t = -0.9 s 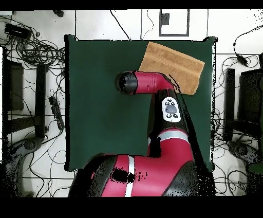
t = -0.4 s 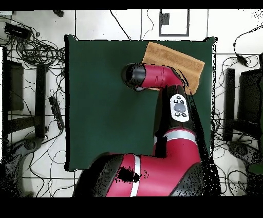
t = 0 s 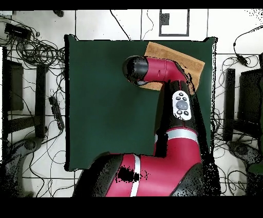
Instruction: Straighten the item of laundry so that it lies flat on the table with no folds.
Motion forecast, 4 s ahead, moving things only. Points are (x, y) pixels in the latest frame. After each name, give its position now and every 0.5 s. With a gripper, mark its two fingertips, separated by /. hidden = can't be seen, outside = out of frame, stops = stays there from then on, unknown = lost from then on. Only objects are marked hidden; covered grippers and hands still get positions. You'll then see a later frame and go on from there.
gripper: (138, 77)/(138, 77) (140, 69)/(140, 69) (140, 66)/(140, 66) (134, 75)/(141, 72) (134, 74)/(141, 72) (134, 74)/(141, 72) (135, 73)/(143, 70) (133, 62)/(140, 59) (131, 67)/(138, 64)

